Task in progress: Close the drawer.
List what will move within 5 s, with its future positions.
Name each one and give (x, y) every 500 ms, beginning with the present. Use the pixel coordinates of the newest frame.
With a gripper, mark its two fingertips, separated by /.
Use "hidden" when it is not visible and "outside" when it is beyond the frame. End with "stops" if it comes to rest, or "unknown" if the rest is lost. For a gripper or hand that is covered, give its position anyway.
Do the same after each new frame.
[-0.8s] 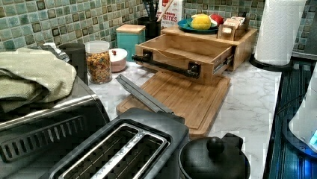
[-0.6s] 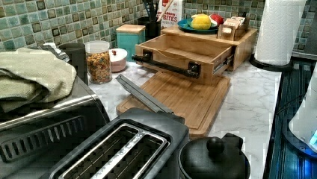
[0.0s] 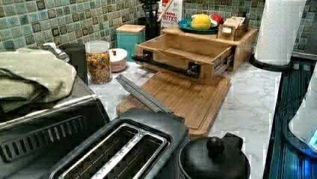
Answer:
wooden drawer with black handle: (184, 56) (184, 56) (184, 56) (184, 56) (185, 56) (185, 55) (190, 53) (196, 50) (200, 47) (202, 45) (203, 45)
black robot gripper: (150, 21)/(152, 21) (138, 39)/(141, 39) (144, 59)/(147, 59) (150, 69)/(153, 69) (155, 73)/(159, 73) (160, 74)/(164, 74) (168, 63)/(171, 62) (177, 51)/(181, 51) (185, 45)/(188, 45) (190, 44)/(193, 44) (194, 43)/(197, 43)

